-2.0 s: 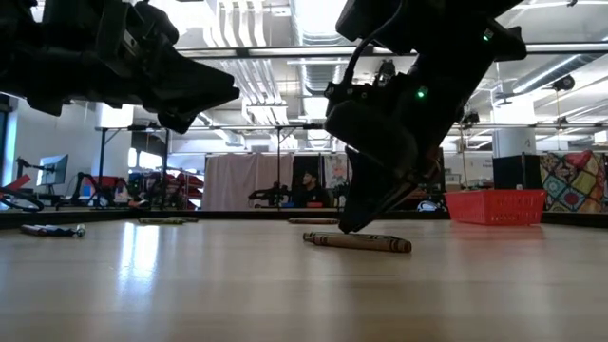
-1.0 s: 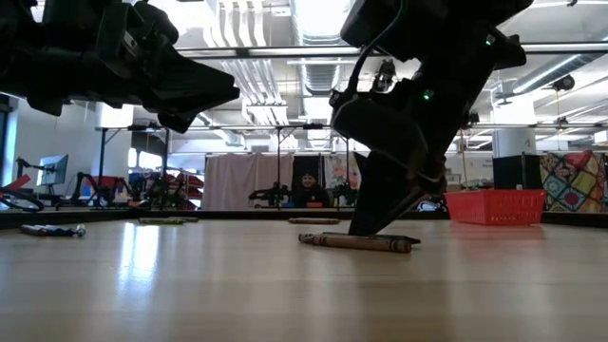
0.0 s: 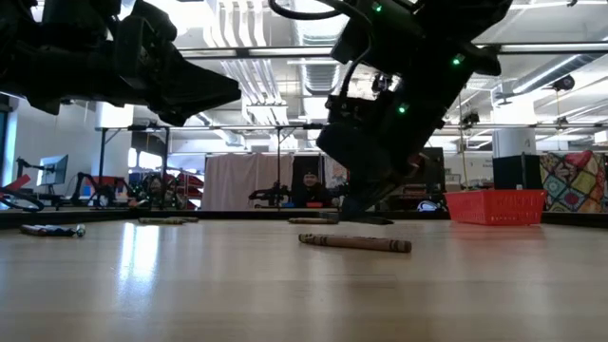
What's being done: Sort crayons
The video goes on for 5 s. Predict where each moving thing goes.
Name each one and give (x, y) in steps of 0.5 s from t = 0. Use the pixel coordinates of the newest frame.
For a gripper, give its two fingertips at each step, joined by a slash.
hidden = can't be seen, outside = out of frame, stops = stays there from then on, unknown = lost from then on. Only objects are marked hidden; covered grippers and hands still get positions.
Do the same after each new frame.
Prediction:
dark blue crayon: (356, 219) (275, 174) (120, 157) (155, 124) (191, 91) (206, 87) (221, 82) (231, 81) (157, 90) (64, 101) hidden
robot's left gripper: (239, 94)/(237, 88) (229, 83)/(227, 73) (185, 118)/(186, 114) (177, 132)/(175, 126) (178, 87)/(172, 77) (191, 59)/(181, 44) (222, 65)/(214, 50) (219, 59)/(214, 49) (214, 60)/(213, 59) (105, 95)/(104, 95) outside
robot's right gripper: (347, 219)/(347, 219) (268, 173)/(268, 173) (118, 148)/(118, 148) (59, 141)/(59, 141) (190, 84)/(190, 85) (225, 58)/(225, 58) (223, 67)/(223, 67) (224, 75)/(224, 76) (219, 75)/(219, 76) (282, 99)/(291, 105) (298, 102)/(308, 107)

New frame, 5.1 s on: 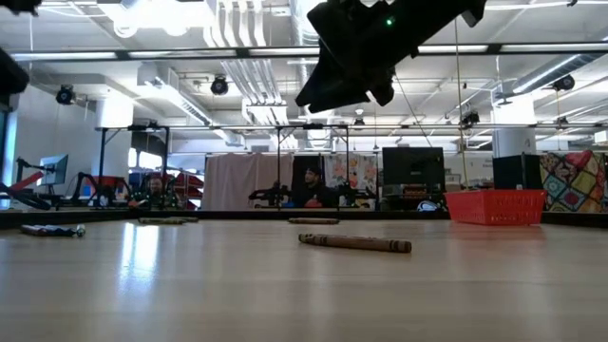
olive green crayon: (348, 241) (348, 241) (348, 241) (348, 241) (355, 240) (369, 233) (383, 201) (406, 141) (286, 59) (281, 57) (275, 57)
pink crayon: (361, 242) (361, 242) (361, 242) (361, 242) (361, 242) (371, 241) (389, 241) (400, 240) stops
robot's left gripper: outside outside (112, 51)/(88, 38) (147, 108)/(131, 101) (192, 123)/(189, 118) (193, 114)/(201, 112) (192, 115)/(199, 114) (197, 132)/(204, 133) (252, 85)/(248, 75) (270, 60)/(265, 45) (271, 54)/(267, 41)
robot's right gripper: (299, 104)/(310, 110) (305, 126)/(315, 131) (296, 224)/(309, 227) (299, 216)/(312, 221) (305, 246)/(317, 247) (330, 244)/(330, 244) (340, 194)/(340, 194) (355, 131)/(356, 131) (254, 22)/(254, 22) (255, 20)/(255, 20) (251, 17)/(251, 17)

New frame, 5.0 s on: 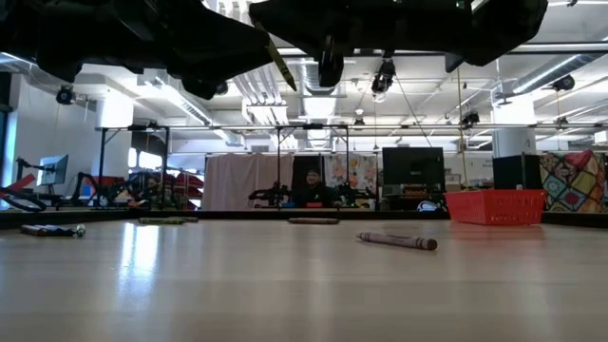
pink crayon: (397, 240) (397, 240) (397, 240) (397, 240) (397, 240) (397, 240) (398, 239) (409, 217) (432, 168) (477, 187) hidden
robot's left gripper: (271, 54)/(267, 41) (275, 49)/(272, 38) (272, 51)/(272, 50) (13, 112)/(12, 111) outside outside (200, 49)/(193, 43) (220, 96)/(220, 91) (210, 121)/(209, 119) (215, 119)/(218, 121) (230, 137)/(232, 137)
robot's right gripper: (251, 17)/(251, 17) (251, 13)/(251, 14) (250, 20)/(250, 21) (334, 93)/(334, 94) (375, 73)/(379, 77) (374, 202)/(390, 210) (383, 242)/(390, 243) (385, 207)/(385, 207) (433, 166)/(434, 166) (478, 185)/(478, 185) (482, 191)/(491, 187)

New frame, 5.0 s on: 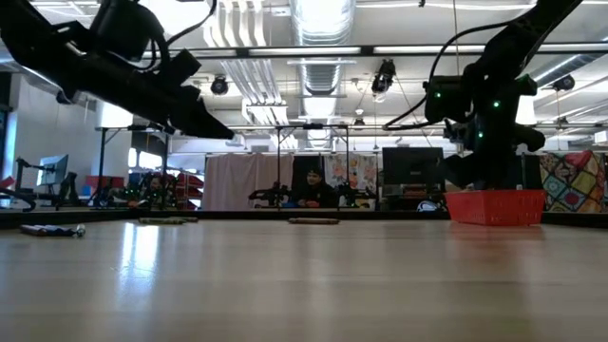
yellow crayon: (316, 221) (316, 221) (316, 221) (316, 221) (330, 214) (346, 197) (391, 166) (462, 154) (540, 133) hidden hidden
robot's left gripper: (230, 137)/(232, 137) (224, 149)/(227, 148) (205, 154)/(207, 151) (208, 164)/(209, 161) (208, 166)/(209, 163) (207, 166)/(209, 164) (212, 175)/(213, 172) (222, 150)/(222, 143) (214, 162)/(213, 155) (211, 169)/(210, 162) (205, 178)/(204, 172)
robot's right gripper: (482, 191)/(491, 187) (375, 166)/(385, 168) (333, 210)/(340, 210) (319, 218)/(324, 218) (331, 227)/(334, 227) (347, 210)/(348, 210) (392, 162)/(392, 162) (468, 157)/(468, 157) (545, 133)/(545, 134) outside outside

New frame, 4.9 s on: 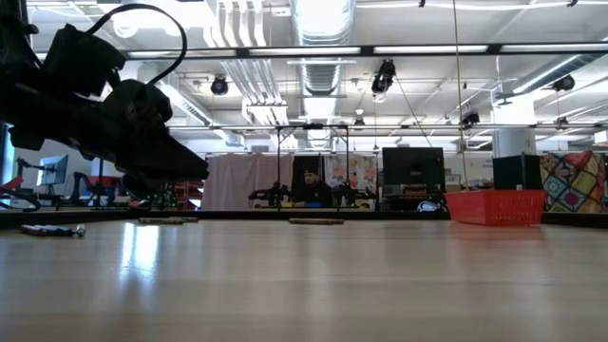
reddish brown crayon: (321, 221) (321, 221) (321, 221) (321, 221) (321, 221) (321, 221) (321, 221) (321, 221) (321, 221) (326, 211) (340, 195)
robot's left gripper: (206, 175)/(205, 169) (202, 189)/(202, 183) (204, 188)/(204, 183) (202, 194)/(202, 190) (196, 207)/(196, 203) (202, 204)/(203, 201) (202, 204)/(203, 202) (201, 205)/(202, 203) (200, 206)/(201, 205) (199, 207)/(201, 206) (205, 195)/(208, 195)
robot's right gripper: outside outside outside outside/(521, 3) (401, 132)/(412, 131) (345, 194)/(352, 194) (324, 210)/(332, 209) (341, 217)/(348, 216) (339, 224)/(345, 223) (343, 227)/(344, 227) (351, 198)/(351, 198)

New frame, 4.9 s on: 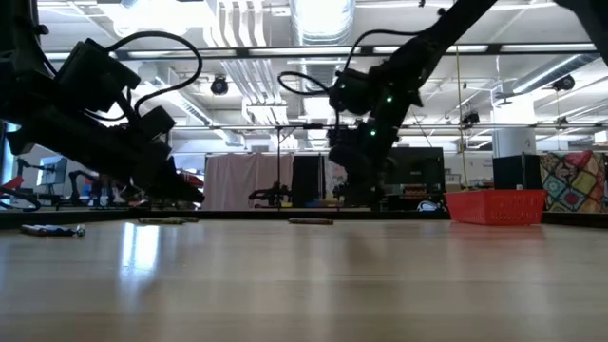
reddish brown crayon: (333, 200) (368, 171) (416, 156) hidden hidden hidden hidden hidden hidden hidden hidden
light green crayon: (311, 221) (311, 221) (311, 221) (311, 221) (311, 221) (311, 221) (311, 221) (309, 221) (306, 213) (295, 172) (276, 128)
mauve crayon: (311, 221) (311, 221) (311, 221) (311, 221) (311, 221) (311, 221) (311, 221) (308, 221) (301, 222) (266, 225) (205, 227)
robot's left gripper: (199, 200)/(202, 200) (234, 181)/(237, 182) (284, 208)/(288, 210) (273, 197)/(276, 197) (270, 175)/(273, 174) (268, 175)/(271, 175) (256, 188)/(259, 188) (247, 182)/(250, 181) (247, 181)/(249, 181) (230, 150)/(232, 146) (244, 119)/(244, 105)
robot's right gripper: (350, 204)/(350, 204) (371, 179)/(371, 179) (425, 158)/(426, 158) (469, 170)/(469, 170) (454, 166)/(470, 165) (359, 181)/(372, 183) (320, 210)/(329, 209) (322, 223)/(330, 223) (327, 224)/(327, 224) (306, 189)/(306, 189) (278, 141)/(278, 142)

